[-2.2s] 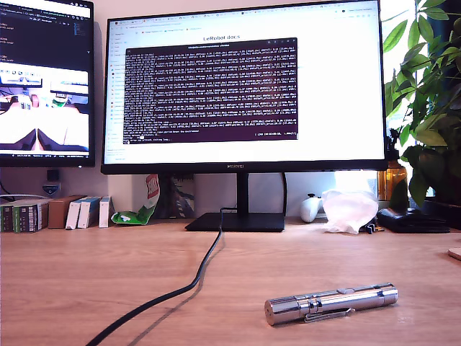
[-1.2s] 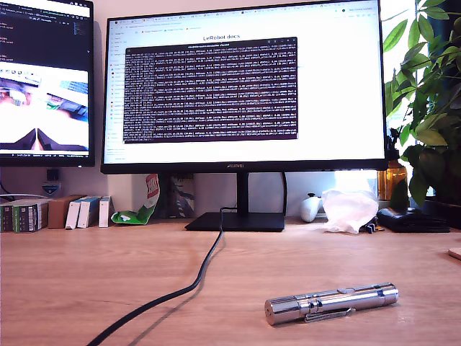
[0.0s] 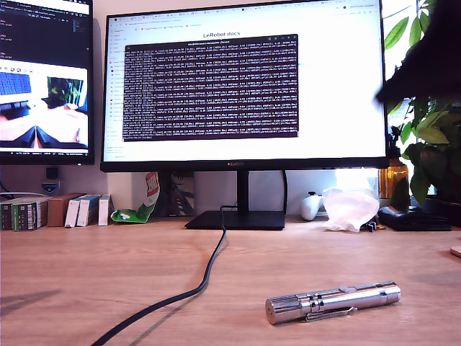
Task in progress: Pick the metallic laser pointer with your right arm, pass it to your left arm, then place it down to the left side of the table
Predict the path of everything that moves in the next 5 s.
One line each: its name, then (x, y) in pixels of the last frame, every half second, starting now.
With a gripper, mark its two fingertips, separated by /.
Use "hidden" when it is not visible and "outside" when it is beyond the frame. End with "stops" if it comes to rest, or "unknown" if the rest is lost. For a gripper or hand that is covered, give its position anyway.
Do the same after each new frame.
metallic laser pointer: (333, 303) (333, 303) (333, 303) (333, 303) (333, 303) (333, 303) (321, 292) (223, 200) (152, 48) (128, 2) hidden
right gripper: (375, 97)/(380, 103) (342, 157)/(353, 168) (308, 217)/(326, 233) (286, 259)/(307, 278) (281, 275)/(300, 296) (274, 294)/(291, 314) (255, 294)/(268, 310) (169, 169)/(179, 176) outside outside outside

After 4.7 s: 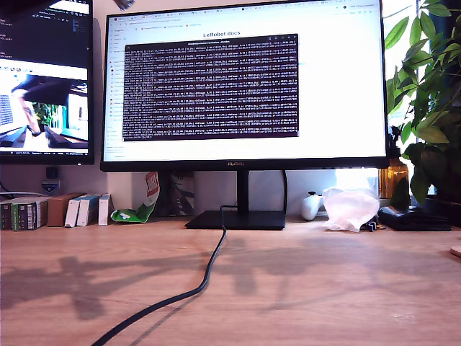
metallic laser pointer: (121, 1) hidden hidden hidden hidden (50, 19) (45, 58) (37, 66) (16, 122) (5, 194) (3, 246)
left gripper: outside outside outside outside outside (71, 45)/(65, 41) (61, 88)/(55, 83) (50, 98)/(44, 94) outside outside outside
right gripper: outside outside outside outside outside (208, 45)/(212, 49) (266, 64)/(270, 68) (349, 23)/(353, 26) outside outside outside

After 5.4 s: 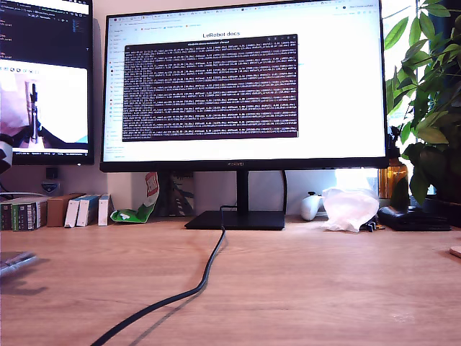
metallic laser pointer: (3, 270) (6, 273) (9, 276) (10, 277) stops

